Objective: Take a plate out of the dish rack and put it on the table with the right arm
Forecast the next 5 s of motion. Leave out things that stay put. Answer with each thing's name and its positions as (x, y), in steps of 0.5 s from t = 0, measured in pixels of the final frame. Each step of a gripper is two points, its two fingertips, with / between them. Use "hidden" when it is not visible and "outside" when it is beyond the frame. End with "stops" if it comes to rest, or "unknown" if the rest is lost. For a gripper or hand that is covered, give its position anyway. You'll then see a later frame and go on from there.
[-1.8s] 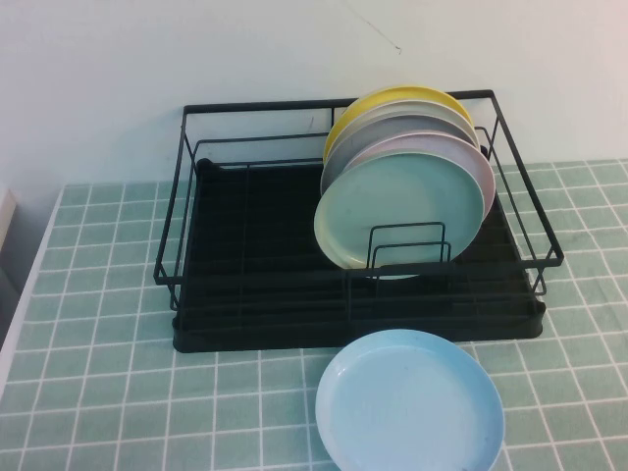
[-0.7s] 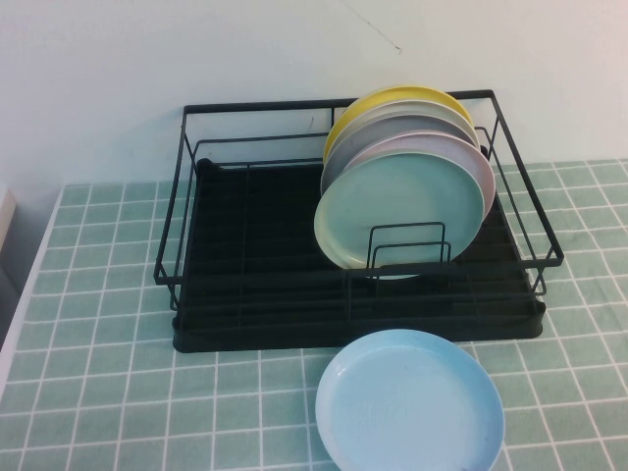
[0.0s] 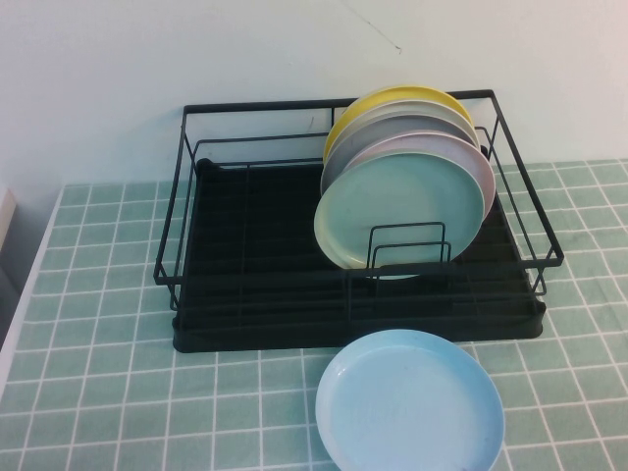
mint green plate: (399, 214) (399, 214) (399, 214) (399, 214) (399, 214) (399, 214) (399, 214) (397, 216) (395, 217) (400, 150) (405, 84)
robot's right gripper: outside outside outside outside outside (600, 189)/(600, 189) (474, 175)/(479, 164) (434, 189)/(442, 161) (432, 177)/(434, 166) (436, 152)/(437, 144) (463, 51)/(467, 41)

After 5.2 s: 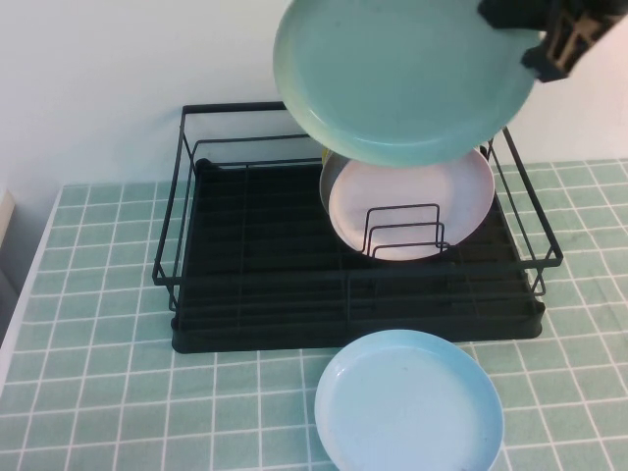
mint green plate: (407, 57) (418, 256) (414, 419) (414, 392) (412, 392) (411, 396) (408, 404) stops
robot's right gripper: (488, 10)/outside (501, 176)/(506, 168) (496, 413)/(500, 408) (502, 357)/(508, 357) (485, 388)/(490, 388) (474, 382)/(490, 383) (500, 366)/(516, 363) outside outside outside outside

